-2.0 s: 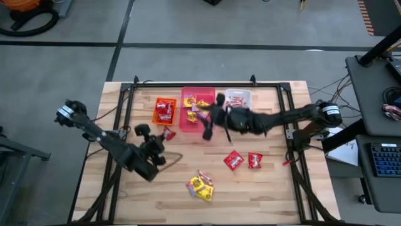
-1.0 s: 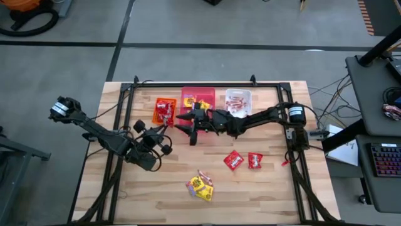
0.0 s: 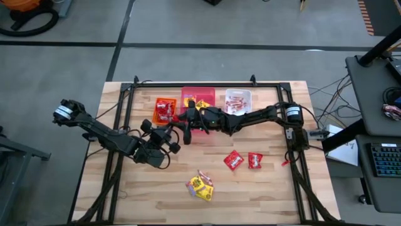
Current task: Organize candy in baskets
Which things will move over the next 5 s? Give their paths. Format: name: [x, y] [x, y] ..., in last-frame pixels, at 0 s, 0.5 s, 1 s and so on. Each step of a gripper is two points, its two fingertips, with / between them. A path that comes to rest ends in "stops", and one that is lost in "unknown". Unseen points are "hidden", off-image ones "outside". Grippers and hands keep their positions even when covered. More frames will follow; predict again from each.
red candy packet: [175, 119] [176, 105] [169, 96] [169, 98] [169, 100] stops
robot's left gripper: [174, 122]/[174, 123] [167, 119]/[171, 122] [150, 107]/[154, 111] [148, 106]/[151, 110] [148, 107]/[151, 110] [153, 113]/[156, 116] [158, 118]/[160, 122] [160, 121]/[163, 124] [162, 124]/[164, 128] [163, 129]/[164, 133] [163, 130]/[164, 134]
robot's right gripper: [170, 121]/[170, 118] [173, 107]/[173, 106] [166, 97]/[167, 96] [160, 101]/[161, 99] [161, 102]/[165, 98] [170, 101]/[174, 95] [186, 119]/[188, 112] [216, 154]/[216, 146] [208, 174]/[209, 166] [205, 177]/[208, 170] [204, 175]/[207, 168]

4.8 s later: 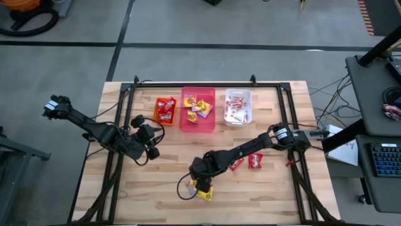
robot's left gripper: [163, 129]/[164, 133] [163, 130]/[165, 134] [163, 130]/[165, 134] [164, 131]/[166, 135] [165, 132]/[167, 136] [165, 132]/[167, 136] [165, 132]/[167, 136] [165, 131]/[167, 135] [167, 132]/[169, 136] [173, 148]/[175, 152] [181, 172]/[182, 177]
robot's right gripper: [204, 177]/[206, 171] [205, 171]/[207, 164] [209, 165]/[212, 158] [209, 167]/[212, 162] [209, 164]/[209, 163] [209, 144]/[209, 144] [236, 101]/[236, 101] [239, 99]/[240, 97] [232, 100]/[234, 96] [226, 147]/[226, 142] [222, 175]/[222, 167]

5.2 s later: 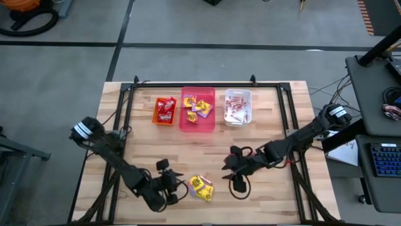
yellow and purple candy packet: [195, 185] [195, 185] [195, 185] [195, 184] [195, 184] [195, 178] [194, 173] [196, 166] [196, 164] [201, 132] [203, 101]
robot's left gripper: [184, 175]/[185, 179] [190, 185]/[191, 189] [191, 187]/[191, 190] [191, 176]/[192, 186] [190, 176]/[192, 185] [190, 180]/[190, 182] [190, 175]/[190, 175] [191, 166]/[191, 166] [191, 166]/[192, 167] [178, 153]/[179, 158] [174, 157]/[174, 161]
robot's right gripper: [223, 178]/[222, 170] [220, 176]/[220, 168] [217, 175]/[216, 168] [217, 175]/[216, 167] [216, 175]/[216, 167] [216, 175]/[216, 167] [204, 176]/[204, 168] [196, 167]/[197, 160] [196, 164]/[196, 164] [205, 128]/[205, 128] [206, 99]/[206, 99]

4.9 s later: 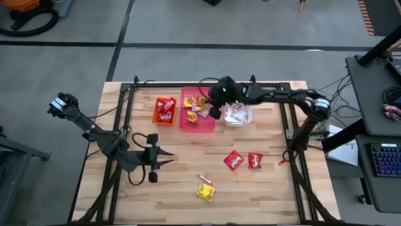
robot's left gripper: [174, 155]/[174, 159] [171, 153]/[171, 156] [170, 149]/[170, 152] [171, 150]/[171, 153] [170, 143]/[170, 146] [168, 141]/[169, 145] stops
robot's right gripper: [206, 102]/[206, 101] [201, 98]/[202, 97] [204, 94]/[206, 90] [206, 132]/[208, 129] [206, 167]/[208, 163] [205, 180]/[208, 175] [205, 177]/[207, 172] [207, 173]/[207, 172] [209, 158]/[210, 157] [231, 108]/[231, 107] [237, 99]/[237, 96]

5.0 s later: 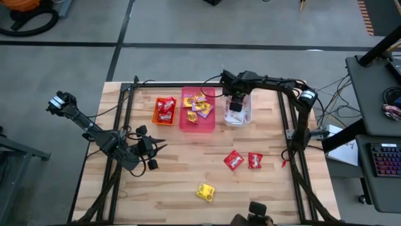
yellow candy packet: [206, 192] [206, 192] [206, 192] [205, 192] [205, 192] [204, 192] [203, 188] [202, 186] stops
robot's left gripper: [166, 141]/[167, 144] [168, 142]/[169, 145] [177, 158]/[178, 165] [192, 178]/[191, 187] [196, 184]/[196, 193] [193, 185]/[193, 194] [195, 187]/[195, 196] [196, 187]/[196, 196] [192, 182]/[192, 191] [197, 184]/[195, 192] [198, 182]/[198, 185]
robot's right gripper: [237, 99]/[237, 96] [233, 100]/[235, 96] [219, 136]/[220, 130] [222, 177]/[222, 170] [218, 195]/[216, 189] [213, 203]/[211, 197] [209, 196]/[207, 191] [207, 192]/[206, 188] [206, 190]/[205, 190] stops

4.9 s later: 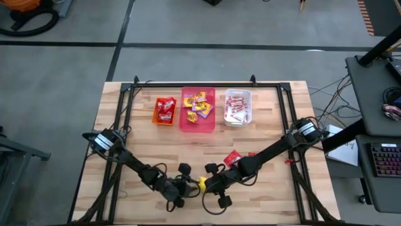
yellow candy packet: [202, 185] [202, 180] [195, 171] [190, 166] [191, 162] [189, 150] [197, 110] [205, 114] [205, 117] stops
robot's left gripper: [198, 182]/[197, 187] [196, 181]/[196, 181] [188, 170]/[188, 170] [185, 169]/[185, 169] [187, 168]/[187, 168] [185, 154]/[185, 154] [177, 131]/[177, 131] [172, 121]/[172, 121] stops
robot's right gripper: [206, 192]/[206, 192] [207, 191]/[207, 191] [203, 177]/[203, 177] [197, 170]/[197, 166] [193, 167]/[192, 160] [191, 149]/[191, 149] [199, 110]/[199, 109] [204, 111]/[204, 110] [202, 113]/[205, 110] [207, 142]/[209, 138] [236, 159]/[239, 153]

